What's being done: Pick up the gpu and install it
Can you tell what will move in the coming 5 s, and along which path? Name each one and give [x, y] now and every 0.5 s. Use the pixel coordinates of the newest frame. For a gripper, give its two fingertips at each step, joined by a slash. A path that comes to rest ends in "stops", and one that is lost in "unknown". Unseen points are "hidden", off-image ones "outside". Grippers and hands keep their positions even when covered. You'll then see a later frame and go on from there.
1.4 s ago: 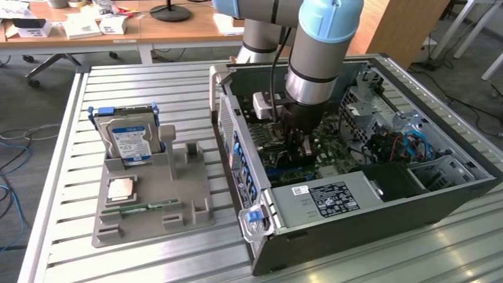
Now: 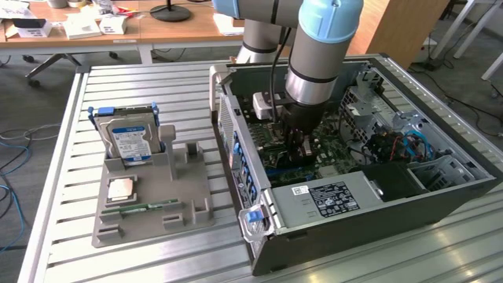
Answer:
gripper: [286, 157]/[289, 163] [286, 157]/[288, 163] [286, 157]/[288, 163] [286, 157]/[288, 163] [286, 157]/[288, 163] [286, 156]/[289, 164] [286, 153]/[290, 161] [288, 146]/[292, 155] [291, 139]/[294, 148] [293, 133]/[296, 142] [295, 127]/[298, 136]

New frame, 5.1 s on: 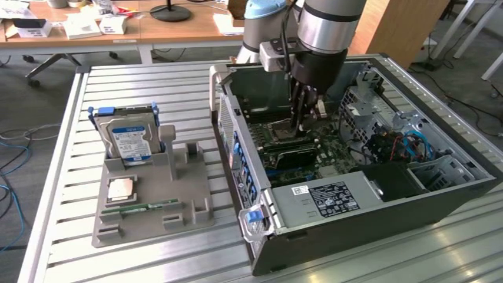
gripper: [295, 127]/[299, 136] [295, 127]/[299, 135] [294, 127]/[299, 135] [294, 127]/[299, 135] [294, 127]/[299, 135] [294, 127]/[299, 135] [296, 130]/[297, 132] [297, 131]/[297, 131] [296, 132]/[296, 132] [295, 135]/[295, 136] [294, 138]/[294, 139]

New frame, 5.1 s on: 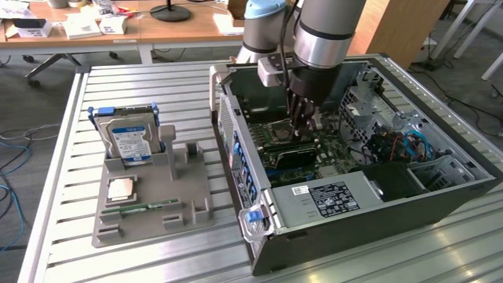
gripper: [294, 139]/[294, 139] [293, 142]/[293, 142] [292, 145]/[292, 145] [292, 145]/[292, 145] [290, 145]/[290, 145] [289, 147]/[289, 147] stops

